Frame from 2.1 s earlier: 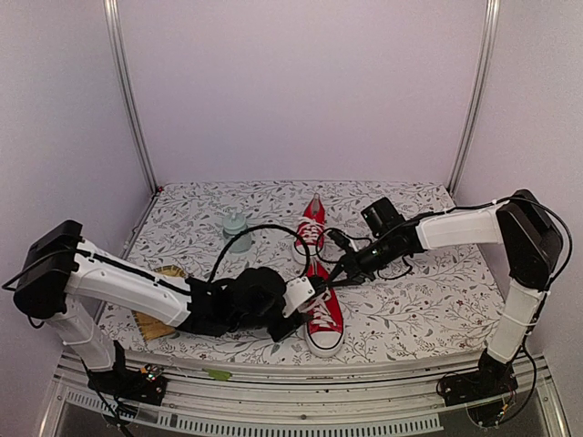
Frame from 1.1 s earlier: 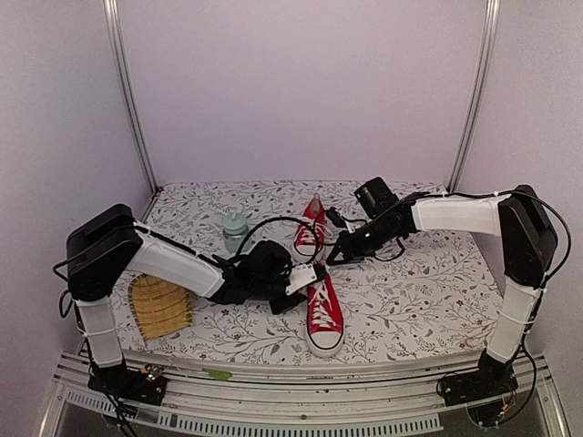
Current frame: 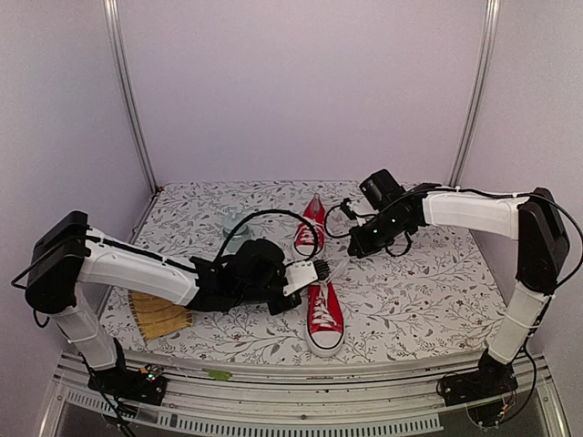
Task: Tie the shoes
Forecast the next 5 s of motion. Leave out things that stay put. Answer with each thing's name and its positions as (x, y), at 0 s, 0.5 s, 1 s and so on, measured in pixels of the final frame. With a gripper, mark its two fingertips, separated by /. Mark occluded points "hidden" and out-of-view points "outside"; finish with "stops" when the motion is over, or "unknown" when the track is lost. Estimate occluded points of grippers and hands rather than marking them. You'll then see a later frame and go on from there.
robot's left gripper: (305, 285)/(305, 285) (303, 283)/(303, 283) (302, 281)/(302, 281) (300, 279)/(300, 279) (298, 279)/(299, 280) (299, 279)/(299, 279) (298, 280)/(298, 280) (280, 271)/(291, 296) (294, 275)/(302, 294) (316, 262)/(323, 278) (313, 255)/(313, 255)
robot's right gripper: (351, 252)/(351, 252) (351, 255)/(351, 254) (339, 249)/(339, 249) (339, 269)/(343, 268) (338, 269)/(346, 266) (327, 292)/(336, 289) (325, 305)/(326, 305) (324, 290)/(325, 289) (311, 250)/(311, 250) (304, 238)/(304, 238) (326, 253)/(330, 250)

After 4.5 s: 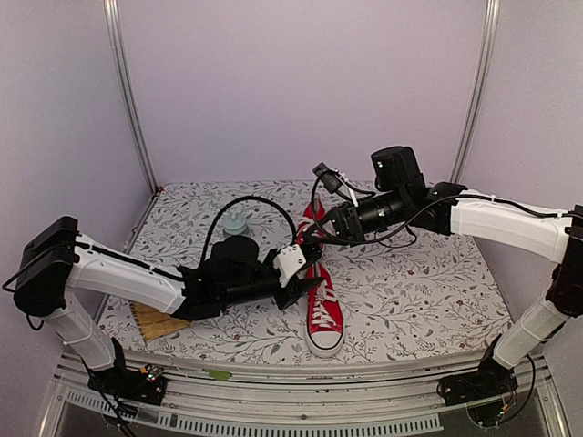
white shoelace: (322, 291) (322, 291) (319, 295) (317, 298) (318, 301) (319, 303) (320, 298) (322, 293) (327, 293) (324, 299) (323, 300)
robot's left gripper: (316, 262)/(323, 278) (313, 255)/(313, 255) (292, 250)/(293, 251) (281, 260)/(281, 260) (279, 266)/(279, 266) (278, 269)/(278, 269) (278, 269)/(278, 269) (280, 271)/(280, 271) (274, 262)/(274, 262) (285, 266)/(285, 266) (301, 258)/(301, 258)
robot's right gripper: (304, 238)/(304, 238) (326, 253)/(330, 250) (330, 295)/(339, 290) (339, 307)/(343, 305) (339, 276)/(347, 274) (331, 288)/(335, 287) (339, 270)/(340, 270) (362, 251)/(362, 251) (385, 251)/(385, 251) (366, 278)/(384, 275) (316, 285)/(320, 275)

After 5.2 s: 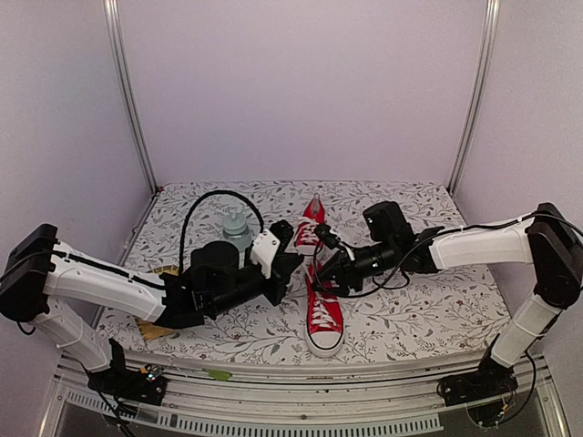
robot's left gripper: (302, 258)/(302, 258) (303, 263)/(304, 264) (318, 335)/(317, 367) (295, 321)/(295, 336) (301, 258)/(300, 275) (307, 270)/(304, 283) (309, 270)/(306, 282) (311, 280)/(311, 280) (314, 288)/(314, 288) (313, 283)/(313, 284) (310, 283)/(310, 283)
robot's right gripper: (312, 287)/(316, 277) (313, 282)/(313, 282) (317, 280)/(317, 280) (317, 280)/(317, 280) (316, 281)/(316, 281) (314, 279)/(314, 279) (311, 278)/(312, 278) (313, 281)/(313, 281) (324, 283)/(329, 271) (371, 293)/(385, 289) (379, 294)/(385, 292)

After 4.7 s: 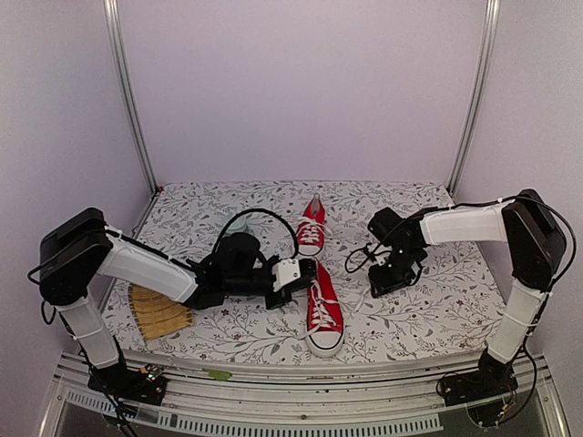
robot's left gripper: (311, 284)/(311, 284) (310, 286)/(310, 286) (308, 287)/(308, 287) (307, 287)/(307, 287) (307, 284)/(307, 284) (307, 283)/(307, 283) (300, 269)/(308, 295) (267, 272)/(280, 286) (267, 289)/(269, 291) (264, 275)/(271, 285) (266, 290)/(268, 293)
robot's right gripper: (374, 295)/(387, 291) (383, 291)/(383, 291) (316, 235)/(316, 235) (271, 255)/(278, 252) (310, 273)/(318, 266) (304, 293)/(312, 283) (309, 286)/(309, 286) stops

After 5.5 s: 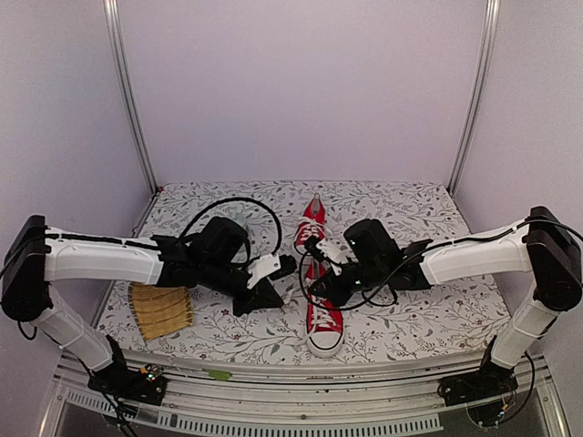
white shoelace: (315, 308) (320, 308) (325, 308) stops
robot's left gripper: (282, 305)/(282, 305) (316, 326)/(316, 326) (364, 318)/(364, 318) (373, 313)/(370, 331) (316, 279)/(315, 299) (285, 270)/(289, 300) (310, 270)/(309, 299) (312, 276)/(310, 300) (314, 277)/(312, 299) (318, 278)/(317, 292) (319, 287)/(319, 287)
robot's right gripper: (310, 290)/(311, 290) (314, 286)/(314, 286) (315, 286)/(315, 286) (316, 285)/(316, 285) (303, 286)/(305, 285) (309, 272)/(316, 266) (325, 287)/(330, 284) (323, 296)/(325, 296) (321, 288)/(321, 287) stops

